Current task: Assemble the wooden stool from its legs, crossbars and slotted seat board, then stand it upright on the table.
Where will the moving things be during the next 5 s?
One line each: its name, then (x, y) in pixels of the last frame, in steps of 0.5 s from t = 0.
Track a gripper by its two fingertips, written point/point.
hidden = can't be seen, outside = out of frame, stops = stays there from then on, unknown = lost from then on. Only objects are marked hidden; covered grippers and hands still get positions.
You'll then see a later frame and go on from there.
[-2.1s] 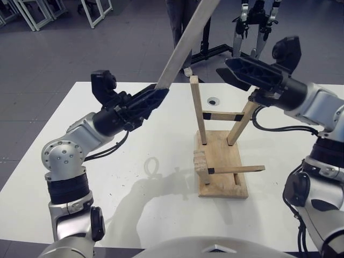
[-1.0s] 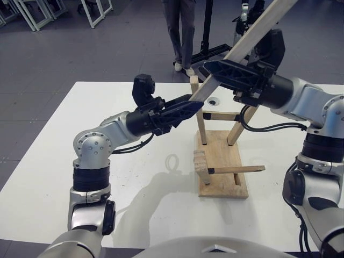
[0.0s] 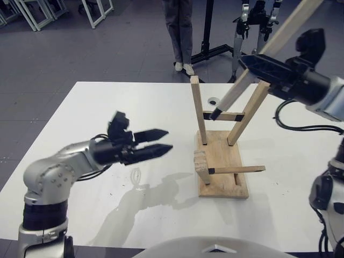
wooden stool leg: (266, 55) (291, 125) (254, 162) (262, 162) (261, 170) (261, 178) (257, 174) (252, 169) (244, 165) (231, 153) (229, 136)
wooden stool seat with legs and crossbars: (221, 145) (220, 146) (212, 148) (211, 148) (210, 149) (210, 149) (209, 148) (209, 147) (207, 145) (202, 134) (208, 122)
left gripper: (173, 146)/(169, 132) (184, 178)/(178, 161) (187, 181)/(178, 166) (185, 178)/(176, 164) (184, 177)/(175, 163) (183, 176)/(173, 162) (183, 175)/(173, 160) (185, 175)/(175, 161) (187, 175)/(176, 162) (188, 163)/(177, 151) (204, 117)/(188, 109)
right gripper: (240, 58)/(238, 61) (265, 141)/(266, 133) (233, 178)/(234, 166) (235, 176)/(238, 164) (231, 180)/(235, 167) (227, 184)/(232, 169) (224, 180)/(229, 165) (221, 178)/(225, 163) (216, 176)/(219, 161) (208, 164)/(213, 150) (208, 145)/(216, 134)

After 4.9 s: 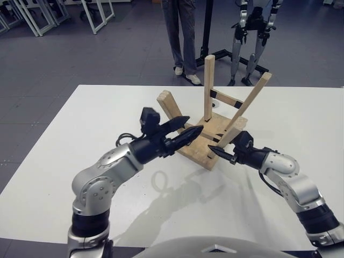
wooden stool leg: (228, 137) (230, 135) (231, 134) (233, 134) (236, 135) (239, 136) (242, 136) (240, 136) stops
wooden stool seat with legs and crossbars: (207, 123) (208, 122) (208, 122) (209, 122) (212, 122) (214, 123) (216, 123) (214, 123) (213, 122) stops
left gripper: (204, 126)/(190, 117) (204, 82)/(183, 76) (203, 38)/(176, 35) (199, 8)/(168, 8) (177, 36)/(152, 37) (155, 64)/(136, 66) (164, 86)/(148, 86) (240, 63)/(222, 58) (238, 64)/(224, 64) (188, 92)/(180, 91) (123, 73)/(117, 74)
right gripper: (207, 145)/(216, 134) (209, 145)/(217, 134) (210, 144)/(218, 133) (211, 144)/(220, 133) (214, 146)/(223, 134) (217, 147)/(226, 135) (220, 148)/(228, 136) (218, 147)/(226, 135) (217, 147)/(225, 134) (216, 147)/(224, 134) (216, 150)/(222, 136)

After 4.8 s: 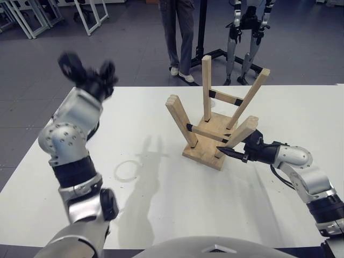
wooden stool leg: (238, 136) (238, 139) (239, 142) (240, 144) (241, 144) (241, 143) (240, 142) (240, 140) (241, 138) (192, 144) (180, 143)
wooden stool seat with legs and crossbars: (212, 123) (209, 126) (205, 130) (203, 132) (204, 132) (205, 131) (207, 128) (206, 127) (205, 126) (184, 125) (184, 125)
left gripper: (112, 61)/(105, 62) (139, 92)/(133, 92) (167, 123)/(162, 121) (179, 143)/(175, 140) (154, 117)/(149, 115) (135, 73)/(127, 74) (158, 68)/(149, 69) (187, 81)/(178, 81) (212, 92)/(203, 91) outside (175, 71)/(162, 60)
right gripper: (216, 147)/(224, 134) (216, 153)/(221, 139) (216, 159)/(218, 143) (226, 174)/(224, 151) (245, 137)/(250, 120) (245, 67)/(265, 67) (230, 88)/(250, 85) (243, 85)/(264, 85) (256, 81)/(278, 82) (199, 139)/(212, 119) (225, 116)/(242, 101)

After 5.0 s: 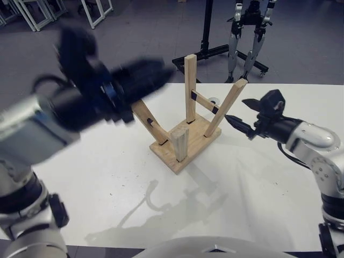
wooden stool leg: (180, 143) (180, 142) (179, 141) (170, 138) (163, 137) (160, 145) (159, 158) (157, 161) (157, 159) (161, 160) (166, 163)
wooden stool seat with legs and crossbars: (184, 125) (184, 125) (184, 125) (193, 126) (201, 131) (203, 153) (200, 176) (198, 183) (197, 180) (202, 179) (208, 180)
left gripper: (175, 71)/(162, 60) (184, 105)/(173, 97) (192, 140)/(183, 134) (183, 138)/(177, 130) (175, 137)/(173, 127) (171, 134)/(171, 127) (172, 115)/(173, 117) (147, 102)/(152, 106) (129, 144)/(134, 135) (138, 226)/(141, 197) (151, 236)/(153, 205)
right gripper: (225, 116)/(242, 101) (236, 127)/(251, 111) (247, 138)/(261, 121) (241, 141)/(251, 122) (238, 144)/(245, 125) (243, 146)/(250, 136) (239, 132)/(237, 137) (249, 125)/(245, 134) (263, 170)/(258, 158) (256, 235)/(248, 197) (241, 226)/(238, 193)

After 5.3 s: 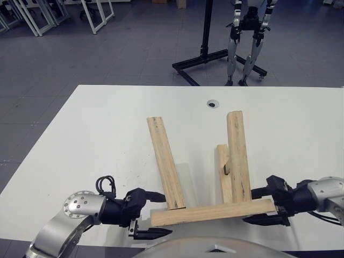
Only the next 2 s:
wooden stool leg: (166, 163) (166, 136) hidden hidden hidden
wooden stool seat with legs and crossbars: (208, 179) (204, 164) (199, 148) (199, 141) (200, 141)
left gripper: (173, 231)/(170, 199) (174, 194)/(169, 178) (165, 151)/(161, 149) (165, 126)/(159, 134) (151, 106)/(153, 123)
right gripper: (242, 220)/(240, 196) (240, 196)/(243, 179) (249, 156)/(249, 155) (250, 121)/(250, 135) (255, 111)/(249, 129)

